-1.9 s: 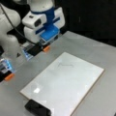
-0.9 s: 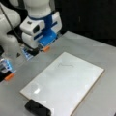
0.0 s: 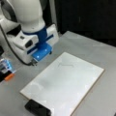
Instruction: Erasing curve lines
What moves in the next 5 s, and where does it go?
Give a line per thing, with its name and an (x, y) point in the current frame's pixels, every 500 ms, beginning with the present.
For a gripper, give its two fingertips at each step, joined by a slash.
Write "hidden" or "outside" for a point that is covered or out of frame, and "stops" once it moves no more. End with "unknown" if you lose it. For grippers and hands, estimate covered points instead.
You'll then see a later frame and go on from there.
gripper: (36, 65)/(49, 55) (27, 76)/(40, 65) (20, 83)/(34, 71) (19, 88)/(34, 76) (23, 101)/(36, 87) (27, 109)/(39, 94) (28, 111)/(40, 95) (29, 111)/(41, 96) (29, 113)/(41, 98) (30, 114)/(41, 100) (31, 114)/(42, 100)

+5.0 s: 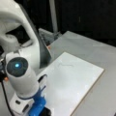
black whiteboard eraser: (38, 108) (38, 108) (38, 108) (38, 108) (39, 107) (39, 100) (47, 87) (47, 70) (45, 61) (45, 60) (49, 61)
gripper: (31, 114)/(42, 100) outside/(42, 101) outside/(42, 103) (34, 114)/(41, 105) (34, 113)/(41, 104) (34, 105)/(41, 96) (41, 88)/(49, 82) (44, 67)/(53, 63) (40, 59)/(49, 57) (41, 58)/(49, 55) (46, 59)/(54, 57)

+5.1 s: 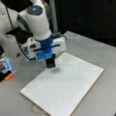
black whiteboard eraser: (50, 61) (51, 63) (53, 64) (55, 65) (55, 65) (56, 66) (57, 66) (60, 67) (64, 67) stops
gripper: (46, 59)/(54, 57) (47, 61)/(55, 60) (50, 64)/(58, 62) (52, 63)/(59, 62) (52, 63)/(60, 61) (53, 65)/(60, 63) (54, 65)/(61, 63) (57, 65)/(65, 63) (61, 65)/(68, 63) (62, 65)/(69, 63) (62, 65)/(69, 63)

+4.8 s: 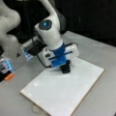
black whiteboard eraser: (65, 67) (65, 67) (65, 67) (65, 67) (65, 66) (65, 66) (66, 66) (69, 67) (74, 67) (78, 67) (81, 67)
gripper: (62, 65)/(69, 63) (62, 65)/(69, 63) (62, 65)/(69, 63) (62, 65)/(69, 63) (62, 65)/(69, 63) (62, 65)/(70, 63) (62, 65)/(70, 63) (64, 65)/(72, 63) (71, 66)/(78, 64) (75, 66)/(83, 64) (78, 65)/(86, 63)

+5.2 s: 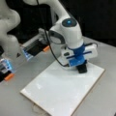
black whiteboard eraser: (81, 66) (71, 62) (60, 64) (49, 72) (39, 82) (40, 97) (39, 107) (34, 106) (38, 106) (39, 108) (39, 109)
gripper: (77, 65)/(85, 63) (67, 61)/(75, 59) (55, 64)/(63, 61) (44, 70)/(51, 65) (35, 83)/(42, 77) (36, 99)/(44, 93) (34, 110)/(42, 103) (29, 109)/(37, 101) (33, 109)/(41, 102) (34, 111)/(41, 103) (34, 112)/(41, 104)

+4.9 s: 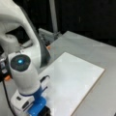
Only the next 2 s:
gripper: (34, 112)/(41, 104) (32, 114)/(43, 102) (29, 108)/(42, 95) (32, 91)/(46, 80) (41, 80)/(55, 70)

